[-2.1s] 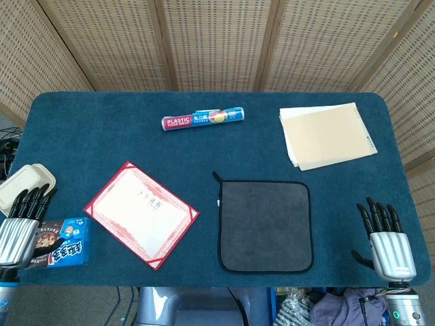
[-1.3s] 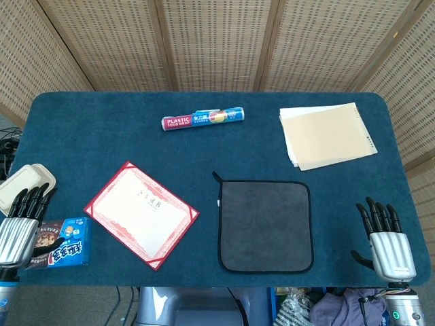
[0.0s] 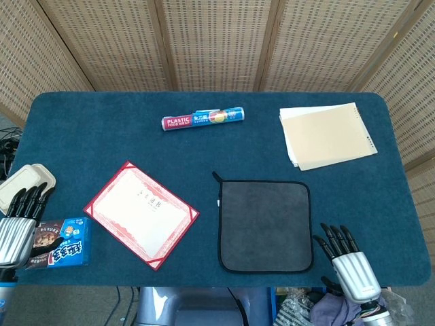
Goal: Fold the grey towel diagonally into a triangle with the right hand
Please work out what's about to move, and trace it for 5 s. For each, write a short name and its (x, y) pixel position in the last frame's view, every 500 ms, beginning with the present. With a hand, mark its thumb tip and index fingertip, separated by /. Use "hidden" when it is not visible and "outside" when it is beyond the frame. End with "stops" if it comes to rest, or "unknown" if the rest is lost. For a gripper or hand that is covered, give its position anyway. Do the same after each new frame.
left robot hand: (63, 238)/(54, 188) (63, 238)/(54, 188) (64, 239)/(57, 188) (66, 240)/(60, 189) (67, 240)/(61, 190) stops
right robot hand: (322, 278)/(314, 236) (311, 281)/(299, 241) (306, 277)/(295, 239) (306, 273)/(296, 237) (306, 274)/(295, 238) (305, 273)/(294, 237) (304, 270)/(292, 236) (303, 266)/(292, 235) (303, 263)/(295, 241) (302, 261)/(299, 249) (302, 260)/(300, 254)

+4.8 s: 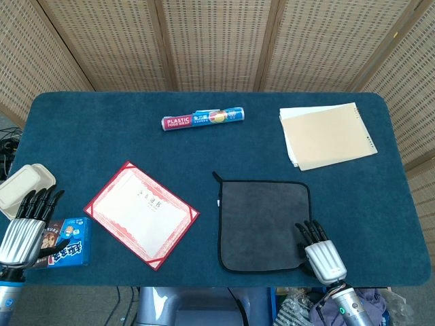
grey towel with green underside: (265, 225) (265, 225) (264, 225) (262, 223) (260, 221) (258, 219) (256, 216) (254, 215) (251, 212) stops
right robot hand: (302, 261)/(300, 254) (300, 260)/(298, 254) (296, 255)/(294, 250) (289, 245)/(286, 240) (277, 235)/(274, 229) (266, 225)/(264, 218) (265, 213)/(262, 206) (258, 210)/(256, 203) (244, 209)/(241, 203) (241, 205)/(238, 199) (238, 200)/(236, 195)

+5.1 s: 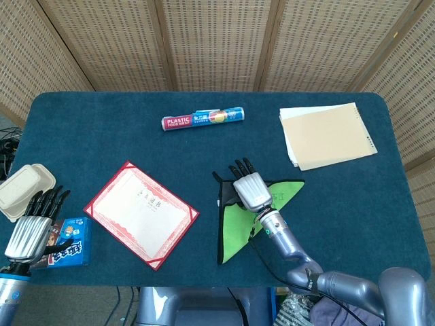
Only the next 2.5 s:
right robot hand: (238, 199)/(235, 194) (235, 196)/(232, 190) (236, 196)/(231, 186) (241, 196)/(232, 173) (254, 197)/(245, 170) (285, 209)/(273, 175)

